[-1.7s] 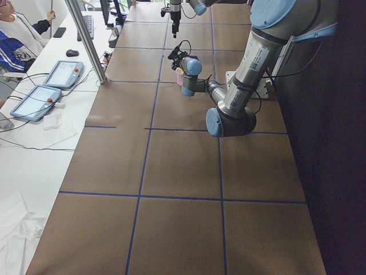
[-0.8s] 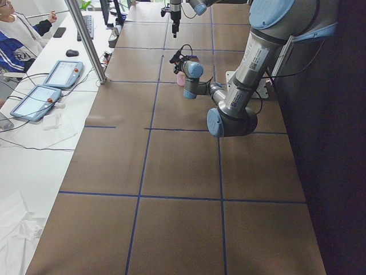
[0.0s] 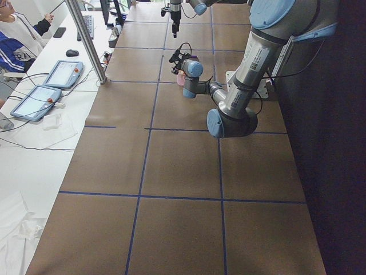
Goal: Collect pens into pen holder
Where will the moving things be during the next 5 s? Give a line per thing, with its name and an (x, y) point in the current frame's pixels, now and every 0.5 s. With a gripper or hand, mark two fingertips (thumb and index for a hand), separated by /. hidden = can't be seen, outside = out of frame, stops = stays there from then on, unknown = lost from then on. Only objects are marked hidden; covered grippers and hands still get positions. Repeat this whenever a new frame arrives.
purple pen: (190, 57) (190, 57) (190, 57) (190, 57) (190, 57) (190, 57) (190, 57) (190, 57) (190, 57) (188, 53) (184, 48)
human hand on the right: (50, 14)/(53, 15) (50, 14)/(53, 15) (50, 14)/(53, 14) (50, 13)/(52, 14) (49, 10)/(52, 11) (48, 8)/(51, 9) (49, 7)/(51, 8) (51, 9)/(54, 10) (54, 12)/(56, 13) (54, 16)/(56, 18) (53, 22)/(55, 24)
robot's left gripper: (172, 67)/(179, 56) (161, 71)/(168, 59) (154, 80)/(160, 67) (153, 85)/(159, 71) (152, 87)/(158, 73) (152, 88)/(158, 74) stops
robot's right gripper: (175, 38)/(177, 32) (178, 42)/(180, 36) (181, 50)/(183, 43) (181, 56)/(182, 50) (182, 58)/(183, 51) (183, 59)/(184, 52) (184, 59)/(185, 53) (184, 59)/(185, 54) (184, 58)/(185, 55) (185, 58)/(185, 56) (182, 53)/(182, 52)

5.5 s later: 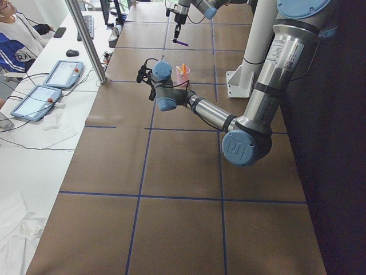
purple pen: (181, 43) (181, 47) (182, 51) (182, 54) (182, 58) (182, 61) (183, 63) (184, 66) (184, 67) (182, 69) (181, 70)
human hand on the right: (51, 29)/(54, 30) (50, 22)/(53, 24) (49, 16)/(52, 17) (50, 13)/(53, 14) (53, 15)/(56, 17) (57, 18)/(59, 20) (54, 18)/(56, 20) (50, 19)/(53, 21) (49, 19)/(52, 21) (49, 19)/(53, 21) (49, 16)/(52, 17)
robot's left gripper: (153, 100)/(158, 86) (151, 114)/(157, 101) (141, 127)/(148, 113) (138, 137)/(147, 124) (139, 141)/(147, 127) (139, 142)/(147, 128) stops
robot's right gripper: (170, 40)/(170, 39) (164, 34)/(164, 34) (173, 44)/(173, 43) (178, 54)/(178, 52) (177, 56)/(177, 54) (178, 59)/(177, 58) (179, 61)/(178, 60) (180, 63)/(179, 62) (179, 64)/(178, 62) (176, 66)/(176, 64) (177, 66)/(175, 62)

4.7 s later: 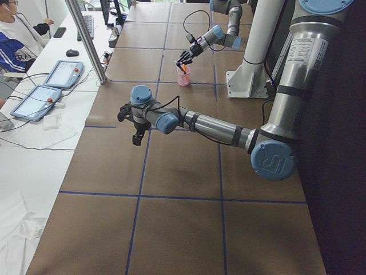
human hand on the right: (49, 19)/(53, 21) (48, 14)/(51, 15) (48, 10)/(51, 11) (50, 10)/(53, 12) (52, 14)/(55, 16) (54, 20)/(57, 21) (55, 23)/(57, 25) (55, 24)/(57, 26) (52, 20)/(55, 21) (42, 12)/(44, 13) (31, 4)/(34, 4)
robot's left gripper: (139, 145)/(147, 131) (139, 144)/(147, 130) (139, 145)/(147, 131) (136, 150)/(145, 136) (136, 164)/(141, 148) (148, 194)/(150, 174) (157, 204)/(158, 183) stops
robot's right gripper: (176, 66)/(175, 64) (179, 66)/(176, 61) (176, 57)/(172, 52) (170, 41)/(167, 36) (168, 24)/(167, 17) (174, 11)/(173, 5) (179, 3)/outside (183, 0)/outside outside stops

